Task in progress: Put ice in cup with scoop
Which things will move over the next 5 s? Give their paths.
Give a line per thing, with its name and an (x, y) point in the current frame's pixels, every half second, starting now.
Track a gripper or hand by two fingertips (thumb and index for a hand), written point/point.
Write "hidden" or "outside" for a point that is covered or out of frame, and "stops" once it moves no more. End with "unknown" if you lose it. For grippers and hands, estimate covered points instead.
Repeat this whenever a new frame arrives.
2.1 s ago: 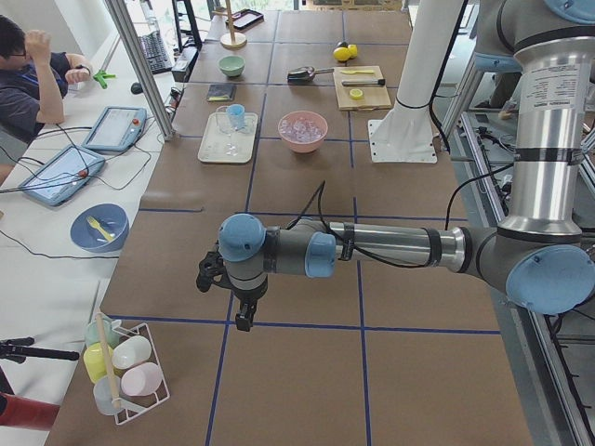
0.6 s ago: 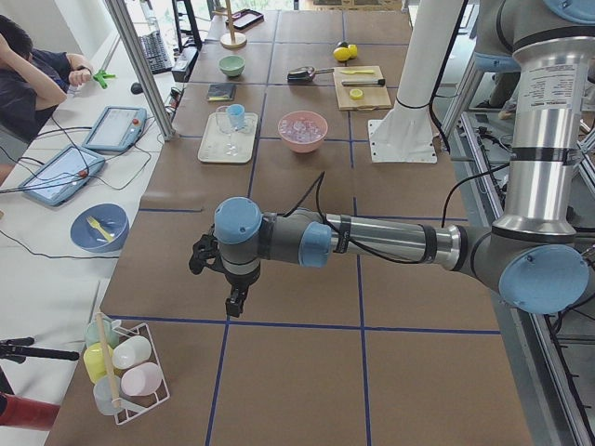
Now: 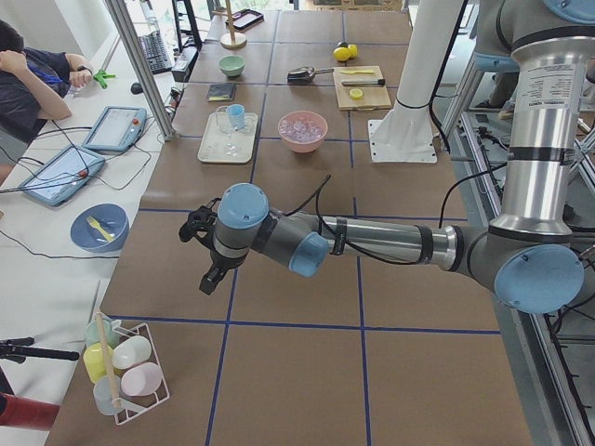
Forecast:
left gripper: (204, 293)/(207, 287) (218, 251)/(222, 246) (232, 209)/(237, 204) (250, 181)/(256, 177) (272, 165)/(281, 163) (294, 150)/(305, 149) (300, 145)/(311, 145) stops
right gripper: outside outside (283, 22)/(283, 19) (283, 23)/(283, 20) (283, 25)/(283, 22) (283, 27)/(283, 24) (291, 32)/(291, 29) (305, 44)/(305, 41) (316, 57)/(316, 53) (322, 69)/(322, 66) (326, 77)/(326, 73)
human hand on the left: (6, 56)/(19, 54) (9, 55)/(12, 56) (12, 53)/(6, 58) stops

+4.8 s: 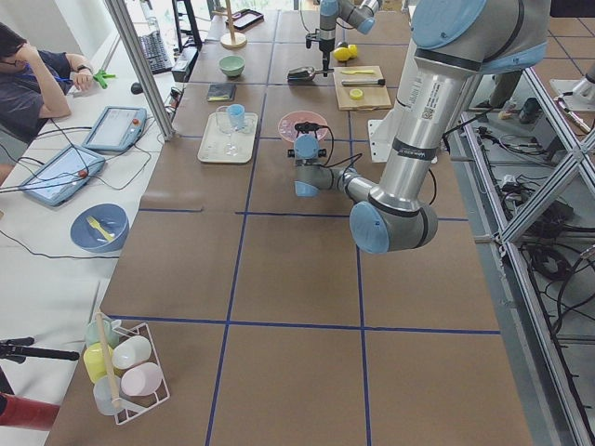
metal scoop: (305, 74) (306, 73) (305, 72) (305, 72) (305, 73) (307, 77) (309, 83) (311, 90) (313, 95) (313, 100) (311, 105)
right gripper: (325, 77)/(325, 73) (326, 75)/(326, 72) (326, 73)/(326, 71) (325, 72)/(326, 70) (325, 71)/(326, 69) (326, 71)/(328, 69) (327, 72)/(329, 72) (327, 76)/(330, 75) (324, 80)/(327, 80) (320, 84)/(323, 84) (317, 89)/(319, 89)

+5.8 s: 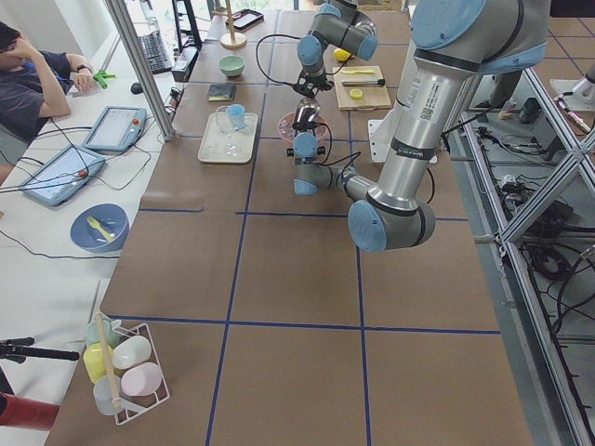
metal scoop: (307, 112) (307, 117) (307, 121) (308, 121) (308, 121) (308, 122) (308, 124) (303, 116) (299, 108) (290, 98) (276, 86)
right gripper: (311, 97)/(314, 97) (311, 103)/(314, 103) (312, 109)/(314, 109) (314, 109)/(317, 109) (316, 110)/(319, 110) (318, 111)/(321, 111) (318, 113)/(321, 113) (316, 106)/(319, 106) (314, 99)/(317, 98) (310, 91)/(312, 90) (301, 83)/(303, 81)
human hand on the left: (16, 46)/(5, 54) (16, 48)/(5, 56) (16, 50)/(5, 57) (19, 51)/(10, 55) (22, 52)/(14, 53) (24, 51)/(17, 49) (21, 48)/(16, 40) stops

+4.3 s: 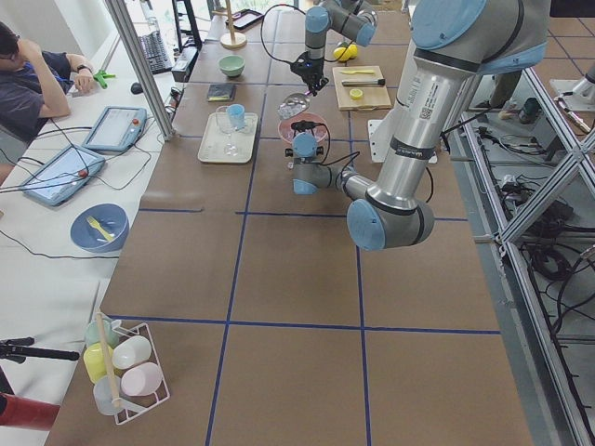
metal scoop: (297, 104) (282, 91) (270, 81) (256, 82) (247, 85) (246, 85) (248, 83) stops
right gripper: (313, 95)/(316, 94) (306, 86)/(308, 85) (296, 80)/(297, 78) (282, 82)/(284, 79) (273, 83)/(275, 80) (271, 80)/(273, 77) (273, 74)/(275, 72) (273, 71)/(275, 69) stops

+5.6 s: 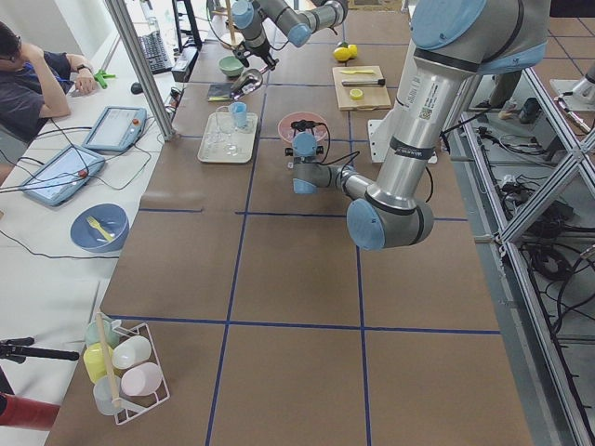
metal scoop: (249, 81) (252, 79) (255, 78) (254, 75) (248, 71) (253, 63) (267, 53) (281, 43) (292, 47) (298, 59) (300, 65)
right gripper: (271, 69)/(273, 66) (273, 66)/(275, 63) (274, 63)/(276, 61) (273, 60)/(275, 58) (270, 58)/(272, 56) (277, 54)/(278, 51) (290, 48)/(291, 45) (304, 42)/(304, 39) (314, 49)/(314, 46) (319, 61)/(319, 58) (321, 67)/(321, 64)

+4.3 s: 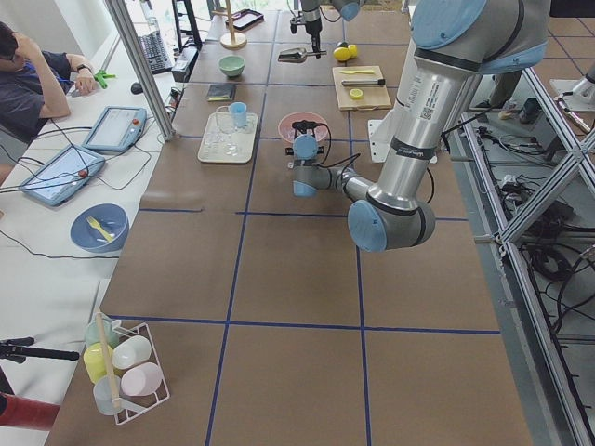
metal scoop: (297, 56) (299, 62) (301, 69) (304, 75) stops
left gripper: (299, 141)/(309, 141) (299, 141)/(309, 141) (299, 141)/(309, 141) (299, 141)/(309, 141) (298, 142)/(308, 142) (296, 142)/(307, 142) (279, 149)/(290, 149) (250, 191)/(259, 189) (220, 236)/(226, 232) (199, 276)/(203, 270) (214, 300)/(218, 294)
right gripper: (318, 58)/(318, 55) (320, 64)/(320, 61) (322, 70)/(322, 68) (324, 77)/(324, 74) (317, 75)/(317, 72) (309, 71)/(309, 67) (297, 35)/(297, 31) outside outside outside outside
human hand on the left: (18, 44)/(12, 33) (13, 46)/(9, 33) (8, 47)/(6, 33) (4, 49)/(3, 33) (3, 48)/(1, 36) (3, 46)/(0, 38) (3, 44)/(7, 29) (36, 53)/(42, 43) (72, 63)/(80, 58) (101, 71)/(111, 71) (106, 73)/(115, 71)

